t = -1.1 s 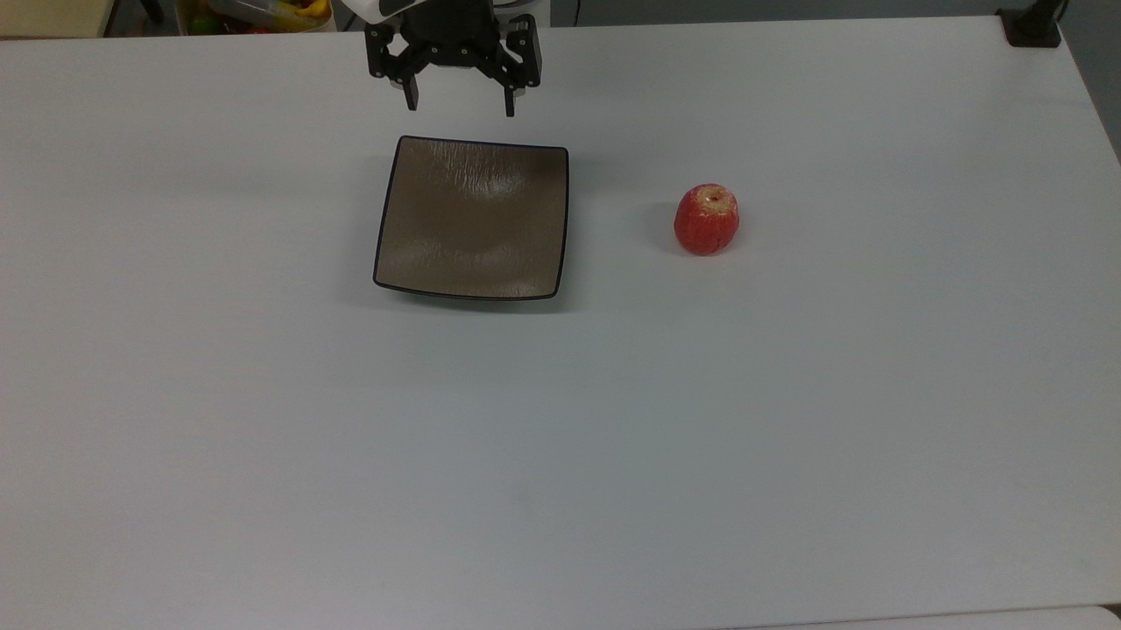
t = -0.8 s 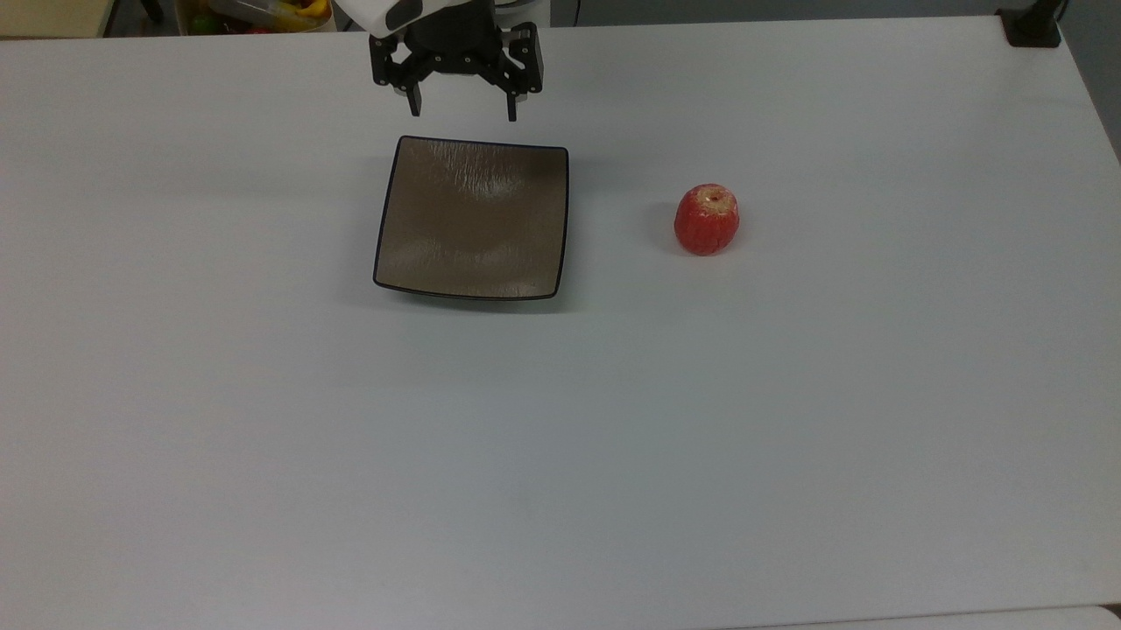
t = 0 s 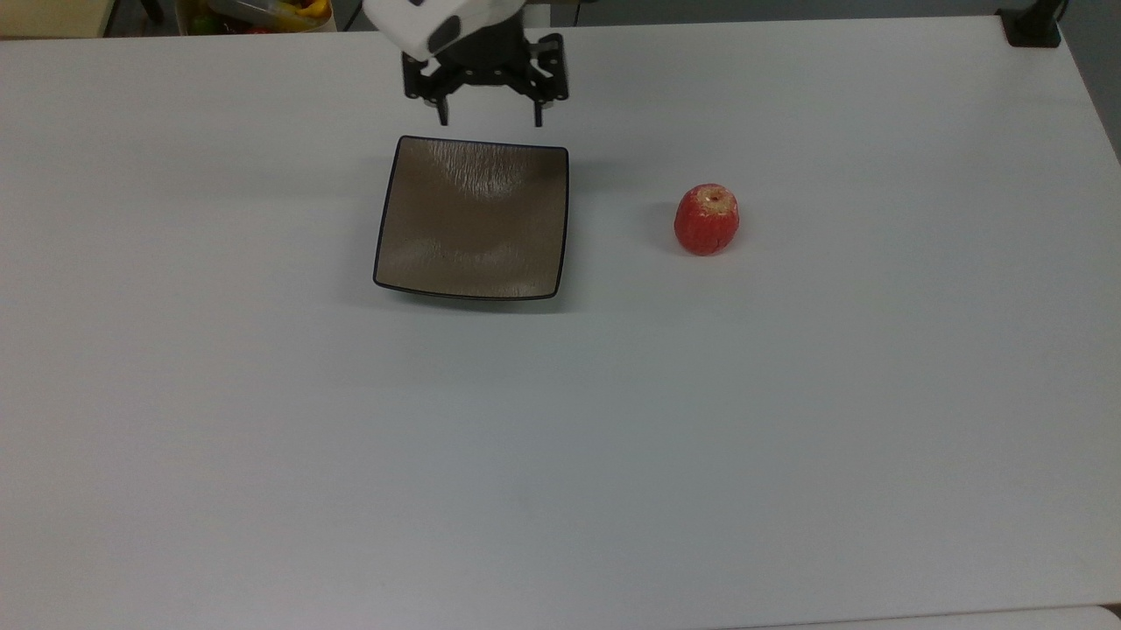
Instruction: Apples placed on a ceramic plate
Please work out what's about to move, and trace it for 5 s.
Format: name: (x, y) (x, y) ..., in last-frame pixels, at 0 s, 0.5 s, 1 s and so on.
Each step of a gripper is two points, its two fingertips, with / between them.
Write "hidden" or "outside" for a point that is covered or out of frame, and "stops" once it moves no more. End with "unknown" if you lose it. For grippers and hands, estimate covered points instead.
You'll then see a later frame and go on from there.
red apple: (706, 219) (706, 219) (706, 219) (706, 220) (700, 222) (644, 222) (546, 194) (512, 202) (500, 210) (478, 211) (477, 210)
gripper: (452, 119)/(536, 120) (578, 146)/(659, 139) (673, 184)/(749, 174) (680, 216)/(746, 208) (688, 220)/(741, 215) (621, 220)/(678, 221) (515, 186)/(573, 190) (485, 192)/(540, 195) (474, 201)/(531, 203) (464, 199)/(540, 202) (470, 159)/(553, 164)

